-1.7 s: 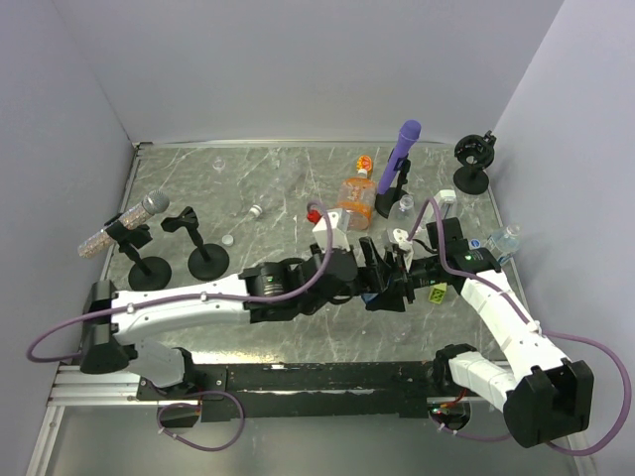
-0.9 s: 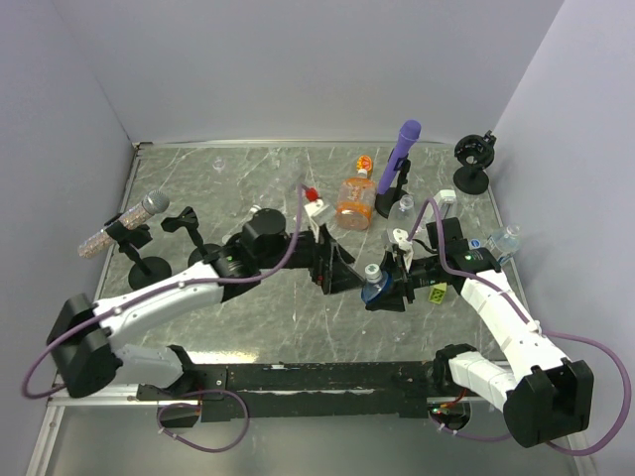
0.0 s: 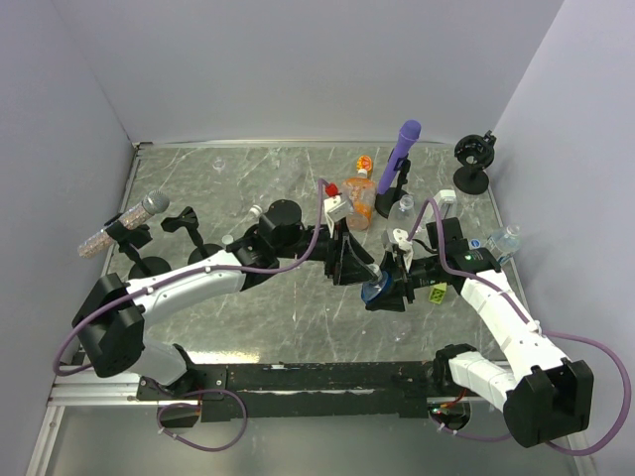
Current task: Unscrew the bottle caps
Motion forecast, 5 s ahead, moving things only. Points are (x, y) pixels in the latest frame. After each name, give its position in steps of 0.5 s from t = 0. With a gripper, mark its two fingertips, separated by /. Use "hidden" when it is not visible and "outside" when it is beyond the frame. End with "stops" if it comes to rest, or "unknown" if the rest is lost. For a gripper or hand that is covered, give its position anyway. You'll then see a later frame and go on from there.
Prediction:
robot's left gripper: (373, 262)/(377, 278) (373, 267)/(375, 275) (372, 267)/(376, 272) (366, 269)/(374, 268) (354, 264)/(379, 261) (333, 254)/(352, 270) (361, 265)/(365, 287) (368, 264)/(371, 280) (371, 267)/(373, 274) (371, 269)/(374, 273) (366, 269)/(373, 268)

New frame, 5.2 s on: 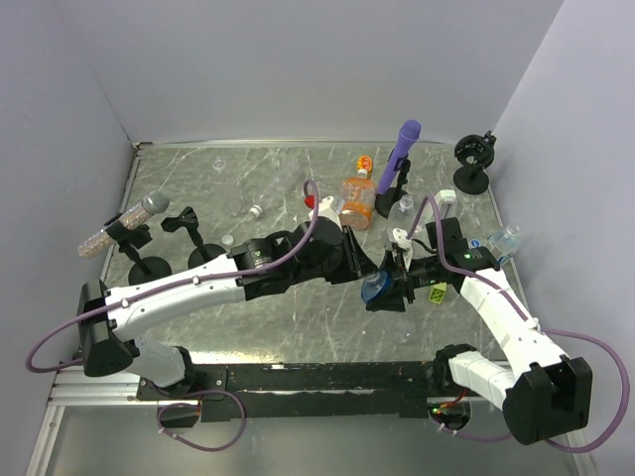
robot's left gripper: (367, 268)/(374, 267) (343, 263)/(373, 264) (347, 262)/(354, 286) (365, 257)/(365, 281) (370, 259)/(370, 277) (372, 268)/(372, 273) (370, 267)/(376, 268) (369, 267)/(377, 265) (349, 266)/(383, 262) (344, 267)/(356, 295) (368, 264)/(370, 291)

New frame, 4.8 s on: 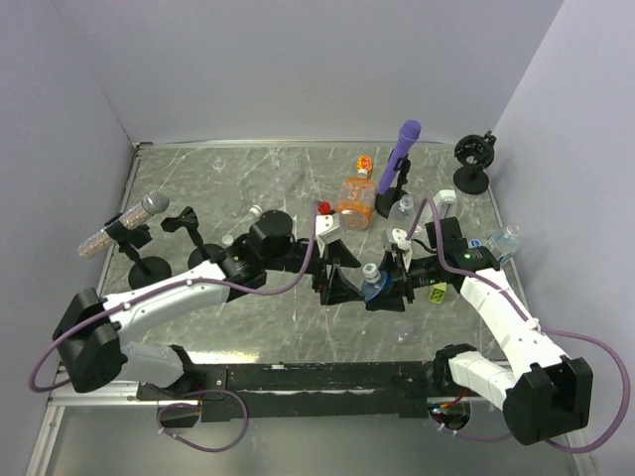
robot's left gripper: (360, 266)/(364, 296) (374, 263)/(375, 281) (372, 265)/(375, 272) (368, 266)/(378, 266) (367, 265)/(379, 263) (337, 265)/(363, 284) (364, 258)/(366, 286) (375, 263)/(375, 278) (371, 269)/(370, 281) (369, 271)/(370, 278) (370, 272)/(378, 274)

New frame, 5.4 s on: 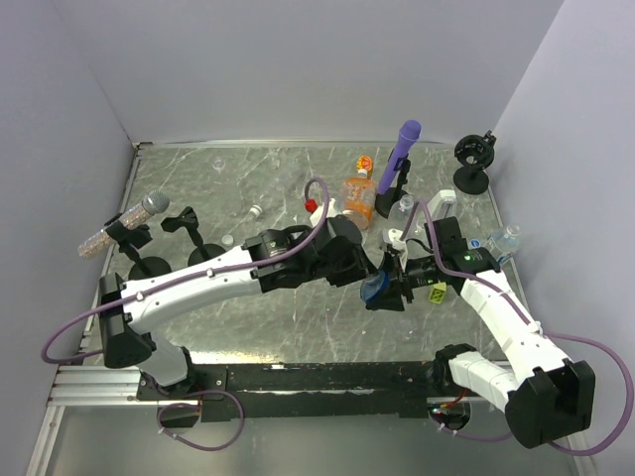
white bottle cap: hidden hidden (366, 272) (366, 275) (365, 275) (365, 274) (363, 271) (344, 246) (325, 226) (317, 228) (317, 228)
robot's left gripper: (366, 275)/(375, 272) (341, 289)/(374, 279) (329, 272)/(343, 300) (364, 262)/(364, 289) (366, 274)/(366, 286) (365, 276)/(366, 285) (364, 283)/(364, 283) (373, 285)/(373, 285) (301, 264)/(324, 275) (304, 268)/(328, 283) (349, 267)/(365, 287)

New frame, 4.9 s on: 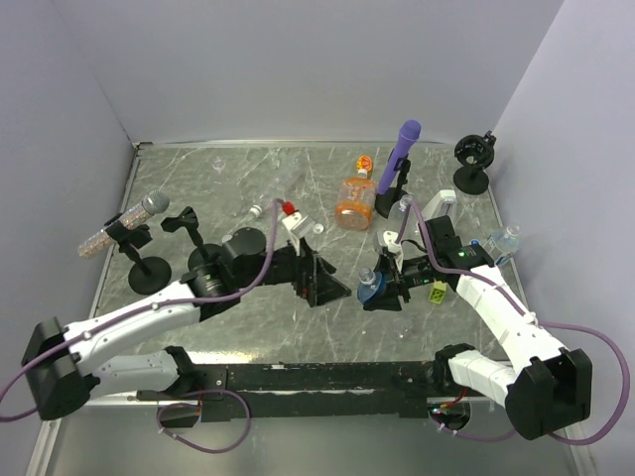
small bottle with blue label: (371, 288) (371, 288) (371, 288) (349, 278) (277, 236) (232, 211) (236, 203) (237, 208) (234, 209) (234, 209) hidden
robot's left gripper: (335, 270)/(351, 291) (362, 267)/(375, 280) (369, 272)/(374, 278) (346, 262)/(352, 267) (264, 216)/(273, 220) (227, 194)/(236, 196) (231, 186)/(240, 188) (234, 192)/(242, 194) (223, 190)/(248, 195) (218, 175)/(251, 181) (295, 208)/(311, 213)
robot's right gripper: (363, 306)/(361, 289) (363, 306)/(361, 289) (363, 307)/(362, 290) (365, 308)/(363, 276) (367, 290)/(373, 259) stops

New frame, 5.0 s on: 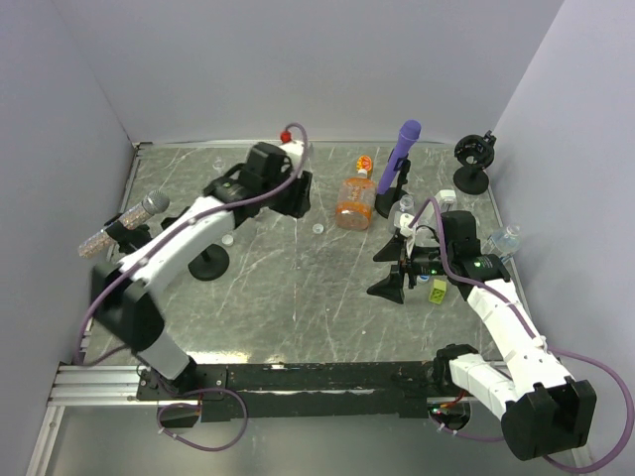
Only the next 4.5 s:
white bottle cap: (317, 228) (317, 228) (317, 228) (305, 235) (276, 251) (254, 263) stops
clear bottle with white cap: hidden (277, 187) (277, 187) (277, 187) (277, 187) (277, 187) (277, 187) (279, 183) (281, 180) (282, 172)
robot's left gripper: (293, 201)/(309, 207) (306, 225)/(318, 228) (311, 225)/(320, 227) (307, 236)/(307, 236) (255, 262)/(256, 262) (254, 243)/(270, 250) (264, 200)/(293, 210) (261, 191)/(287, 201) (268, 197)/(286, 203) (275, 195)/(289, 198)

